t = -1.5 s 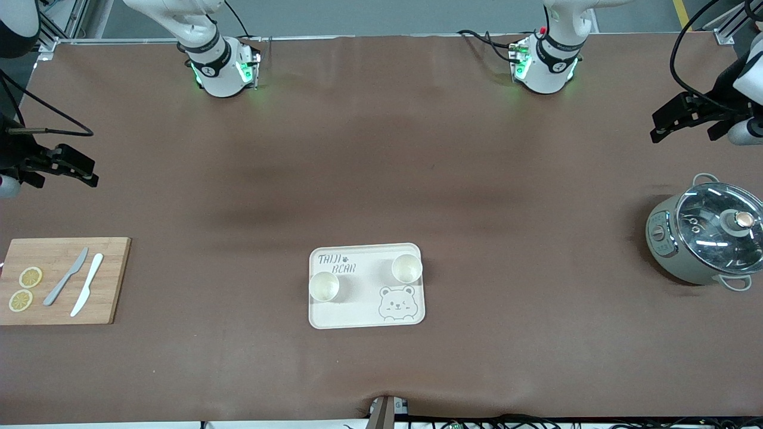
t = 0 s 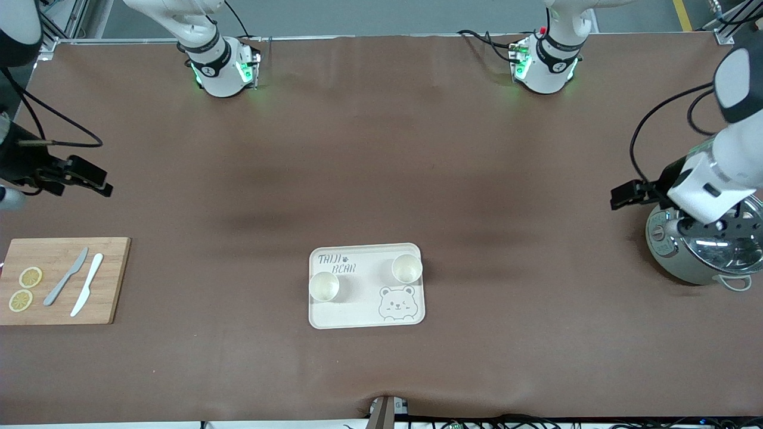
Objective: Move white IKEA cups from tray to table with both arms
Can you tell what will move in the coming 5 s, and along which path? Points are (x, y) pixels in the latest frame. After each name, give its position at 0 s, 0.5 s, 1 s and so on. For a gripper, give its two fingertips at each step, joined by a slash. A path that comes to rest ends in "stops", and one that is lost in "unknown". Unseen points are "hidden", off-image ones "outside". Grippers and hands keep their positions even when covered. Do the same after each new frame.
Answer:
white cup: (324, 286) (324, 286) (324, 286) (324, 286) (324, 286) (324, 286) (324, 286) (324, 286) (319, 287) (267, 294) (190, 295)
white cup: (407, 268) (407, 268) (407, 268) (407, 268) (407, 268) (407, 268) (407, 268) (407, 268) (409, 269) (435, 273) (479, 281)
robot's left gripper: (613, 206)/(657, 206) (566, 245)/(605, 246) (504, 265)/(540, 263) (447, 269)/(480, 264) (417, 266)/(449, 261) (408, 265)/(437, 260) (412, 267)/(433, 264) (417, 265)/(418, 264) (415, 270)/(416, 269) (446, 274)/(447, 274) (492, 284)/(493, 284)
robot's right gripper: (66, 192)/(110, 193) (172, 227)/(212, 232) (219, 260)/(255, 266) (272, 271)/(306, 276) (284, 281)/(316, 285) (298, 285)/(328, 288) (301, 287)/(329, 289) (315, 290)/(319, 290) (314, 292)/(315, 292) (257, 297)/(259, 297) (171, 299)/(172, 299)

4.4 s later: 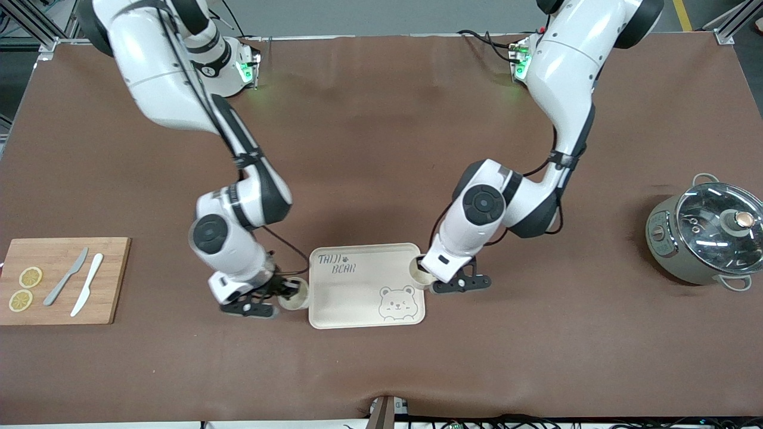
white cup: (294, 293) (202, 296) (164, 295) (176, 303) stops
white cup: (423, 271) (463, 279) (516, 286) (568, 289) (580, 291) stops
robot's left gripper: (433, 273)/(435, 272) (475, 281)/(477, 281) (526, 289)/(527, 289) (579, 291)/(580, 291) (589, 293)/(590, 293) (588, 294)/(594, 294) (581, 297)/(611, 299) (594, 291)/(631, 291) (605, 271)/(645, 269) (620, 233)/(665, 230) (640, 189)/(691, 184)
robot's right gripper: (288, 296)/(289, 296) (191, 299)/(192, 299) (154, 301)/(155, 301) (168, 308)/(169, 308) (168, 309)/(171, 309) (157, 312)/(180, 306) (139, 310)/(170, 301) (87, 273)/(127, 269) (84, 207)/(125, 208) stops

